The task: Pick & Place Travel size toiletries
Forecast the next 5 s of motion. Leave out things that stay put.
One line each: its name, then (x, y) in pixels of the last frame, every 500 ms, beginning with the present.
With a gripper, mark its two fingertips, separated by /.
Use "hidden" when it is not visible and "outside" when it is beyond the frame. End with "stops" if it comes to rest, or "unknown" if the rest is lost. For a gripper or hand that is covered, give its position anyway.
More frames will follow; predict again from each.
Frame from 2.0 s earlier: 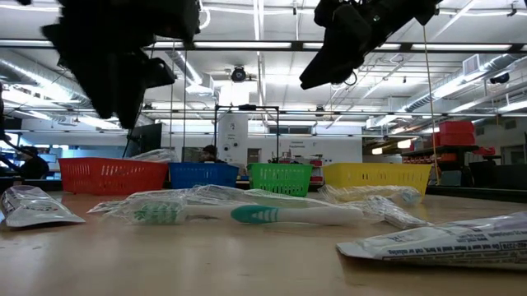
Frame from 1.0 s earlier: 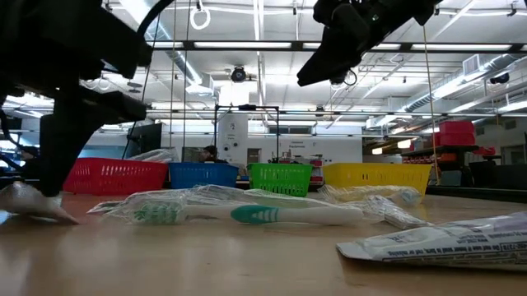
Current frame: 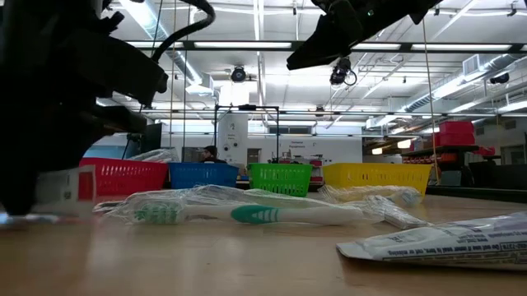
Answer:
small white toothpaste tube: (45, 192) (110, 166) (174, 139) (206, 144) (207, 162) (207, 163) hidden hidden hidden hidden hidden
robot's left gripper: (36, 211)/(13, 213) (146, 128)/(142, 127) (200, 131)/(202, 131) (208, 154)/(211, 154) (204, 168)/(207, 169) (203, 168)/(208, 169) (202, 162)/(211, 162) (211, 152)/(223, 150) (214, 183)/(232, 181) (209, 204)/(224, 205) (204, 201)/(207, 201)
robot's right gripper: (289, 62)/(289, 67) (289, 64)/(289, 68) (289, 63)/(289, 69) (292, 67)/(291, 71) (294, 70)/(293, 75) (301, 79)/(301, 86) (316, 95)/(319, 103) stops

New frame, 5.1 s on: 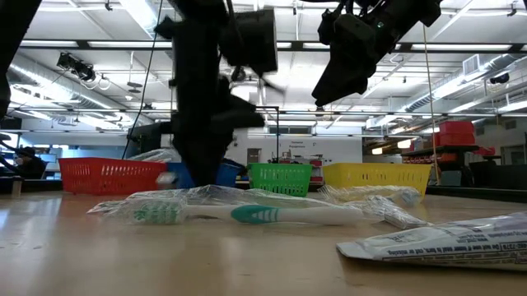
small silvery toiletry item: (188, 178) (249, 115) (262, 127) (267, 157) (268, 170) hidden hidden hidden hidden hidden hidden
small plastic-wrapped toiletry packet: (395, 213) (395, 213) (395, 213) (395, 213) (395, 213) (395, 213) (395, 213) (395, 213) (395, 213) (390, 214) (376, 209)
wrapped green toothbrush: (245, 212) (245, 212) (245, 212) (245, 212) (245, 212) (245, 212) (245, 212) (245, 212) (245, 212) (238, 212) (233, 211)
robot's left gripper: (205, 189)/(209, 190) (257, 119)/(262, 118) (266, 120)/(270, 120) (277, 153)/(281, 152) (274, 166)/(281, 165) (274, 140)/(283, 139) (232, 108)/(236, 108) (224, 105)/(226, 103) stops
robot's right gripper: (315, 96)/(318, 104) (334, 112)/(336, 117) (344, 118)/(345, 123) (343, 117)/(343, 122) (344, 116)/(344, 122) (342, 115)/(341, 120) (337, 118)/(335, 123) (334, 98)/(322, 103) (409, 147)/(352, 151) (423, 224)/(363, 213) (394, 203)/(349, 192)

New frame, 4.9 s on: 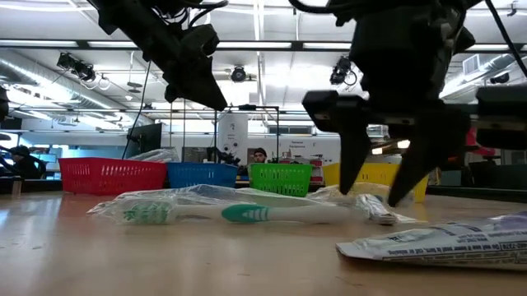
small plastic-wrapped toiletry packet: (377, 210) (373, 209) (362, 181) (349, 144) (342, 117) (371, 159) hidden hidden hidden hidden hidden
wrapped blue toothbrush: (361, 196) (359, 197) (359, 197) (359, 197) (359, 197) (359, 197) (359, 197) (359, 197) (359, 197) (361, 190) (334, 79)
wrapped green toothbrush: (235, 211) (229, 211) (222, 210) (214, 210) (207, 210) stops
robot's left gripper: (224, 109)/(226, 107) (224, 109)/(226, 106) (224, 109)/(226, 106) (224, 109)/(226, 106) (227, 106)/(229, 103) (230, 103)/(232, 101) (231, 102)/(233, 99) (231, 102)/(233, 99) (231, 101)/(233, 99) (232, 101)/(234, 99) (237, 95)/(239, 92)
robot's right gripper: (390, 202)/(345, 191) (393, 208)/(352, 199) (405, 220)/(374, 215) (381, 209)/(367, 207) (339, 112)/(336, 111) (356, 162)/(355, 160) (366, 176)/(364, 174) (337, 126)/(327, 132) (369, 190)/(349, 188) (351, 197)/(346, 197) (311, 68)/(310, 71)

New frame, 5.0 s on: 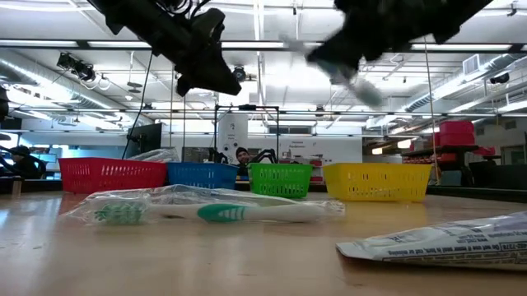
wrapped blue toothbrush: (333, 71) (323, 22) (312, 28) (302, 24) (298, 20) (294, 22) (281, 46) (249, 82) (169, 112) (125, 134) (126, 144)
robot's left gripper: (238, 93)/(241, 90) (261, 50)/(262, 45) (283, 30)/(284, 16) (293, 29)/(295, 15) (294, 16)/outside (295, 21)/(296, 9) (293, 34)/(293, 31) (264, 78)/(265, 76) (168, 118)/(170, 118) (119, 146)/(121, 147) (114, 160)/(118, 162)
robot's right gripper: (309, 57)/(308, 59) (309, 13)/(308, 15) (301, 5)/(301, 8) (287, 2)/(286, 5) outside/(287, 1) outside (275, 10)/(275, 14) (285, 20)/(286, 29) (293, 48)/(295, 56) stops

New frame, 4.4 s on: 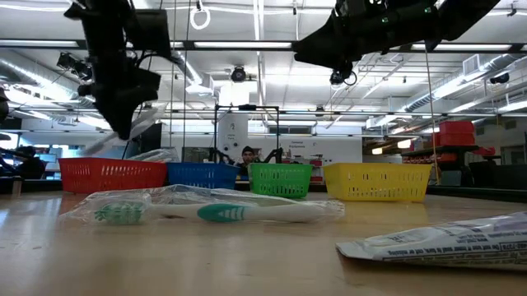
wrapped blue toothbrush: (125, 132) (126, 142) (127, 152) (128, 162) stops
robot's left gripper: (124, 138)/(125, 138) (114, 161)/(117, 163) (134, 144)/(137, 145) (205, 98)/(207, 95) (219, 94)/(219, 88) (230, 121)/(228, 114) (235, 117)/(235, 112) (260, 83)/(263, 78) stops
robot's right gripper: (293, 49)/(295, 57) (293, 49)/(295, 57) (293, 49)/(295, 57) (293, 49)/(295, 57) (294, 51)/(296, 59) (313, 67)/(310, 81) (383, 82)/(366, 103) outside outside outside outside

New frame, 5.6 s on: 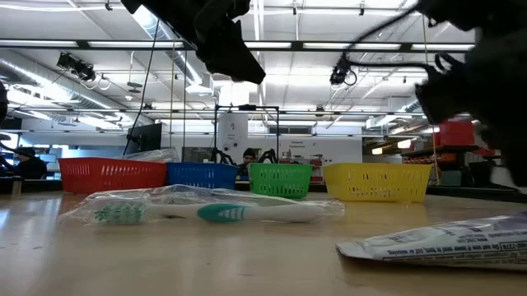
small white toothpaste tube: (517, 181) (346, 115) (309, 80) (304, 75) (299, 70) (295, 66) (293, 71) (247, 93) (216, 138) hidden hidden
robot's left gripper: (261, 81)/(264, 77) (265, 77)/(270, 70) (282, 72)/(290, 65) (296, 86)/(305, 80) (295, 88)/(304, 83) (297, 86)/(301, 84) (297, 88)/(298, 88) (253, 104)/(254, 103) (203, 156)/(205, 156) (201, 166)/(206, 166) (226, 155)/(231, 154)
robot's right gripper: (525, 188)/outside (330, 97)/(336, 102) (303, 62)/(309, 69) (298, 60)/(304, 68) (293, 45)/(298, 54) (292, 45)/(297, 54) (291, 47)/(300, 58) (295, 58)/(307, 68) (301, 79)/(310, 87) (301, 77)/(308, 90) (311, 114)/(313, 129)

